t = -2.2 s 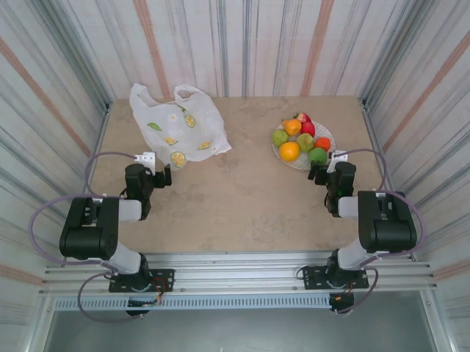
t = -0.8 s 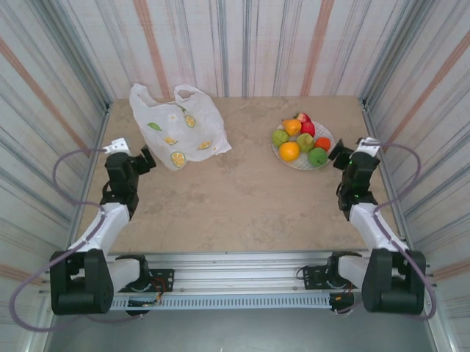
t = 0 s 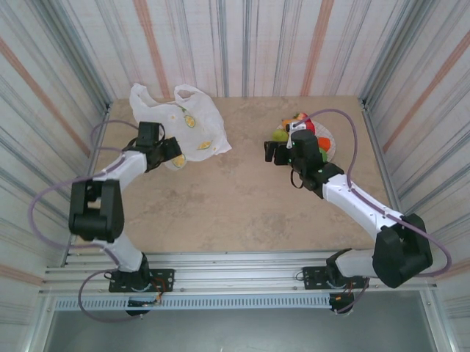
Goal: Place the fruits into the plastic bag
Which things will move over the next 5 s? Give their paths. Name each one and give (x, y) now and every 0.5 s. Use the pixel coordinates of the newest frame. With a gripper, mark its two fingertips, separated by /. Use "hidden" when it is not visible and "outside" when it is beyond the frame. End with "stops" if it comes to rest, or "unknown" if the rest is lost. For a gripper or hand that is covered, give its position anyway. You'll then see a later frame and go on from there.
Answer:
white plastic bag with lemon print: (180, 128) (184, 150) (189, 172) (193, 194) (193, 194) (198, 191) (201, 188) (200, 184) (198, 179) (200, 174) (201, 167)
robot's left gripper: (160, 156)/(178, 148) (196, 154)/(197, 154) (164, 165)/(175, 169) (184, 151)/(204, 156) (207, 180)/(226, 187) (213, 171)/(214, 171) (205, 169)/(205, 169) (193, 167)/(200, 168) (190, 168)/(207, 169) (199, 169)/(205, 170) (192, 154)/(192, 154)
robot's right gripper: (266, 144)/(291, 144) (268, 149)/(293, 149) (279, 138)/(305, 138) (251, 164)/(274, 162) (254, 168)/(276, 167) (250, 179)/(270, 177) (244, 167)/(256, 166) (235, 153)/(236, 153) (232, 153)/(232, 153) (235, 150)/(236, 150) (260, 149)/(260, 149)

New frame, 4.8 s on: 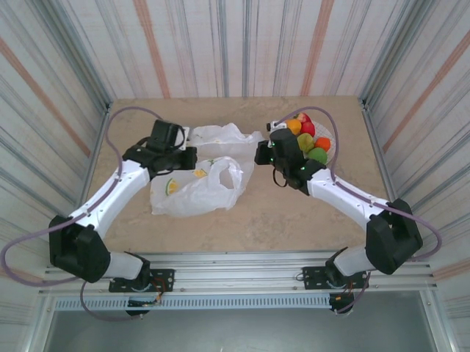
white plastic bag with lemon print: (204, 169) (195, 164) (198, 164) (201, 164) (203, 164) (203, 164) (203, 164) (204, 164) (208, 166) (213, 168) (217, 170)
large yellow-orange orange: hidden hidden hidden (289, 151) (289, 151) (289, 151) (290, 152) (282, 171) (270, 172) (257, 167) (247, 164)
robot's left gripper: (196, 160)/(196, 160) (193, 142)/(193, 142) (197, 139)/(197, 139) (199, 142)/(200, 142) (201, 142)/(201, 142) (201, 142)/(201, 142) (202, 142)/(202, 142) (202, 142)/(202, 142) (204, 141)/(204, 141) (213, 146)/(213, 146) (227, 148)/(227, 148)
robot's right gripper: (259, 144)/(259, 144) (248, 149)/(255, 148) (245, 152)/(268, 147) (282, 142)/(308, 142) (278, 150)/(302, 150) (278, 152)/(301, 150) (281, 153)/(299, 150) (279, 166)/(298, 164) (244, 192)/(259, 188) (236, 170)/(252, 170) (240, 163)/(256, 169)

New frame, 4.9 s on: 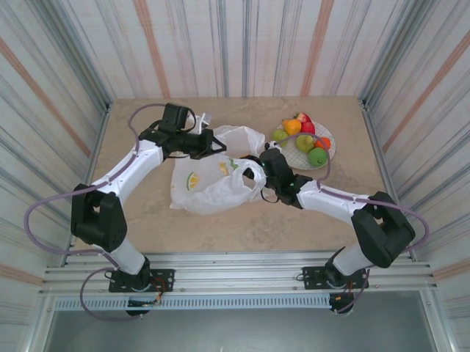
white plastic bag with lemon print: (217, 170) (218, 170) (217, 169) (213, 167) (215, 165) (218, 162) (216, 162) (214, 162) (205, 158) (210, 160) (209, 164)
large yellow-orange orange: (247, 164) hidden hidden (196, 176) (192, 180) (201, 186) (198, 186) (196, 186) (181, 166) (183, 165) (179, 166)
robot's left gripper: (225, 149)/(225, 149) (230, 149)/(230, 149) (229, 149)/(230, 149) (224, 145)/(224, 145) (213, 144)/(213, 144) (210, 143)/(210, 143) (209, 143)/(209, 143) (210, 143)/(210, 143) (210, 134)/(210, 133) (211, 140)/(211, 140) (211, 143)/(211, 143)
robot's right gripper: (241, 161)/(257, 167) (232, 167)/(247, 174) (223, 164)/(239, 173) (225, 163)/(241, 171) (252, 167)/(271, 168) (285, 153)/(307, 156) (263, 157)/(282, 157) (252, 163)/(263, 157) (226, 187)/(231, 180) (232, 196)/(246, 179) (277, 144)/(299, 145)

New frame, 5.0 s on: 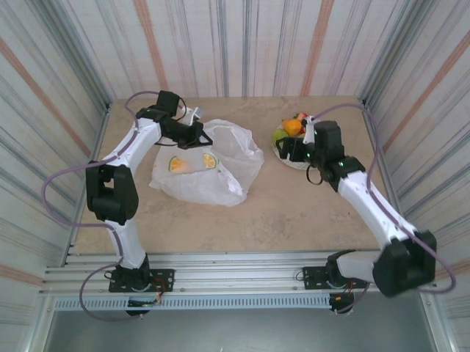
light green apple: (280, 137) (280, 137) (279, 139) (280, 138) (281, 137) (266, 160) (251, 176) (236, 162) hidden hidden hidden
robot's right gripper: (277, 143)/(299, 144) (272, 132)/(294, 137) (269, 135)/(290, 138) (272, 136)/(288, 139) (275, 134)/(290, 137) (277, 166)/(291, 168) (245, 185)/(258, 181) (227, 173)/(240, 168) (217, 161)/(233, 163) (208, 164)/(223, 168) (226, 167)/(243, 168)

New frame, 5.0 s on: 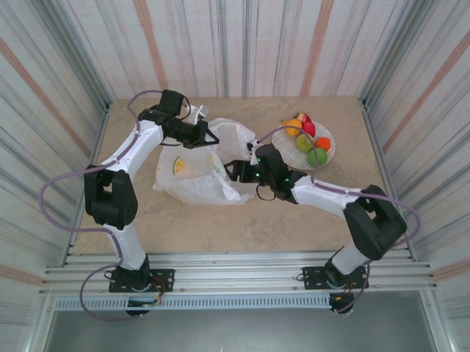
dark green lime: (317, 156) (317, 156) hidden hidden (317, 156) (317, 156) hidden hidden (261, 182) (247, 178) hidden
robot's right gripper: (225, 167)/(243, 168) (253, 167)/(272, 163) (298, 149)/(324, 152) (305, 159)/(331, 159) (305, 158)/(328, 154) (308, 156)/(325, 152) (308, 156)/(325, 153) (286, 163)/(302, 159) (256, 183)/(270, 177) (238, 180)/(251, 174) (222, 168)/(236, 166)

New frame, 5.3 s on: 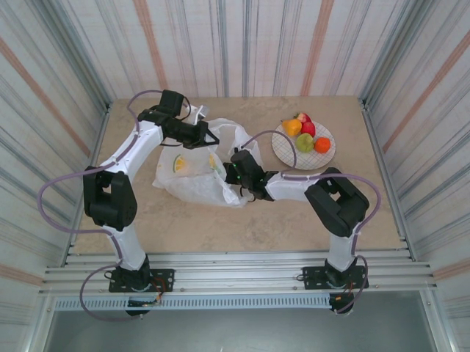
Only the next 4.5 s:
robot's right gripper: (220, 169)/(234, 170) (206, 164)/(221, 170) (207, 163)/(222, 169) (224, 175)/(240, 176) (242, 178)/(259, 174) (297, 148)/(320, 151) (327, 136)/(346, 146) (319, 136)/(336, 144) (316, 142)/(331, 149) (318, 141)/(331, 147)

